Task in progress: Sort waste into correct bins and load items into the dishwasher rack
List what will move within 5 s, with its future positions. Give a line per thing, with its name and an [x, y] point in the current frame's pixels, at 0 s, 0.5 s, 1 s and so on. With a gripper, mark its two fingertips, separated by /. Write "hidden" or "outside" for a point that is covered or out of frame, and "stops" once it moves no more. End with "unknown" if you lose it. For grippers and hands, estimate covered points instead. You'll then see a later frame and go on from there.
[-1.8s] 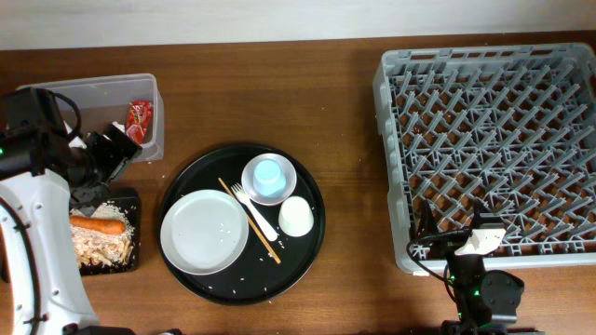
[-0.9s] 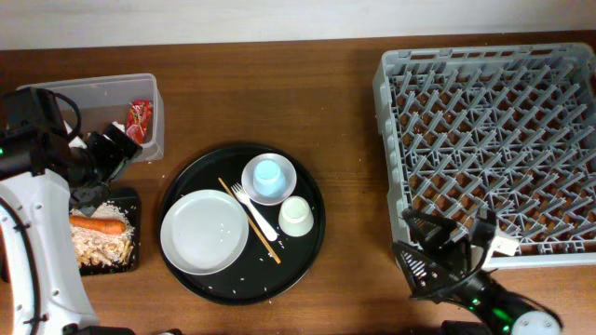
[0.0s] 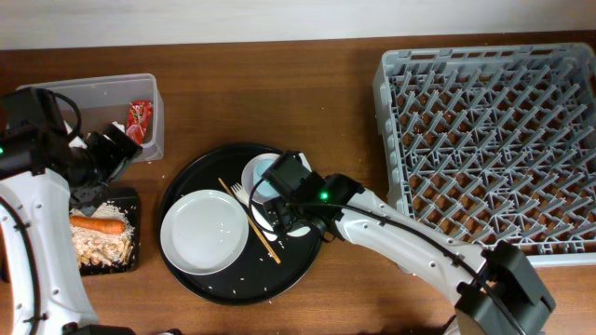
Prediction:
white cup: [296, 216] [296, 217] [306, 209] [506, 133] [516, 160] [518, 157] stops
light blue cup: [269, 177] [269, 177] [269, 177] [269, 177] [269, 177] [269, 177] [269, 177] [300, 143] [423, 114] [570, 164] [552, 178]
robot's right gripper: [278, 213]/[319, 196] [278, 213]/[308, 200] [291, 198]/[313, 189] [553, 106]/[581, 121] [530, 123]/[565, 146] [266, 152]/[308, 136] [244, 180]/[283, 163] [262, 172]/[285, 164] [516, 67]/[547, 80] [582, 142]/outside [522, 106]/[561, 133]

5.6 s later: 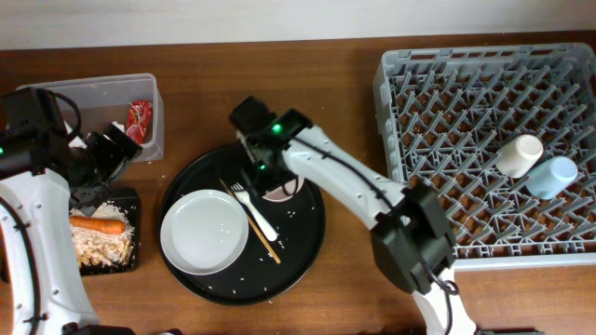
pink bowl: [277, 175] [277, 175] [277, 173] [361, 169] [445, 164] [497, 164] [501, 169] [509, 177] [509, 184] stops
robot's right gripper: [255, 189]/[273, 179] [241, 187]/[256, 178] [251, 182]/[255, 180] [299, 123]/[299, 123] [476, 128]/[477, 128] [499, 152]/[499, 152] [506, 159]/[505, 161] [518, 165]/[517, 181] [468, 185]/[495, 193] [294, 189]/[334, 177] [259, 206]/[283, 194]

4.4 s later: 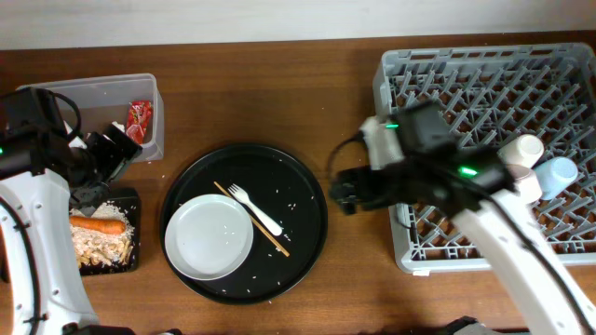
white plastic fork: [255, 209] [255, 209] [255, 209] [255, 209] hidden hidden hidden [416, 123] [406, 136] stops
robot's right gripper: [337, 194]/[377, 185] [265, 200]/[291, 190] [258, 210]/[281, 198] [261, 214]/[278, 205] [272, 206]/[279, 203] [280, 199]/[284, 197] [292, 198]/[292, 197] [407, 123]/[407, 123] [392, 126]/[420, 123] [321, 165]/[347, 152] [260, 240]/[277, 223]

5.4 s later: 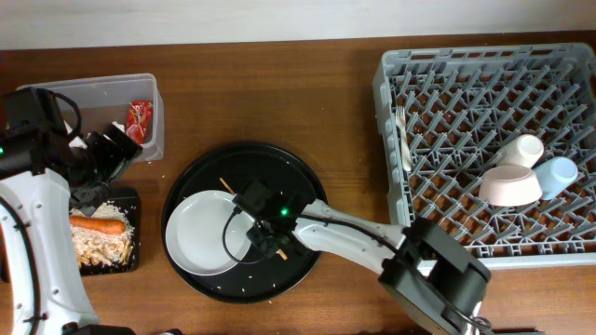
wooden chopstick: [253, 219] [253, 218] [283, 195] [334, 156] [386, 118] [408, 110] hidden hidden hidden hidden hidden
robot's right gripper: [260, 241]/[274, 226] [265, 233]/[274, 223] [267, 232]/[272, 227] [270, 229]/[271, 228] [352, 143]/[352, 143] [417, 134]/[417, 134] [393, 139]/[425, 139] [451, 137]/[505, 148] [518, 145]/[571, 172] [518, 144]/[571, 171] [342, 165]/[375, 158]

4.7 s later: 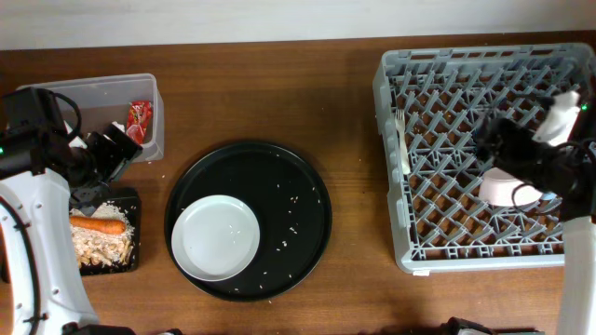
white plate: [215, 237] [215, 237] [215, 237] [218, 240] [252, 191] [380, 108] [483, 85] [489, 86] [470, 95] [463, 98] [463, 98]
robot's right gripper: [476, 134]/[519, 156] [267, 196]/[303, 187] [251, 234]/[267, 228] [258, 230]/[261, 229] [285, 197]/[285, 197] [482, 118]/[482, 118] [548, 102]/[548, 102] [526, 95]/[527, 95] [525, 86]/[525, 86] [472, 91]/[514, 89] [464, 62]/[525, 79]

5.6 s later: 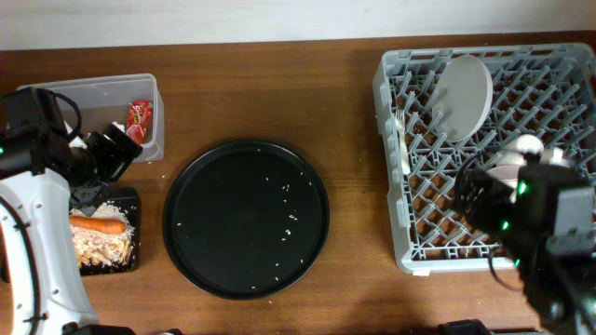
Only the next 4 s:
robot's right gripper: [464, 177]/[517, 203] [438, 197]/[482, 227] [424, 198]/[463, 222] [430, 198]/[468, 206] [429, 200]/[477, 202] [429, 201]/[477, 202] [434, 200]/[483, 203] stops

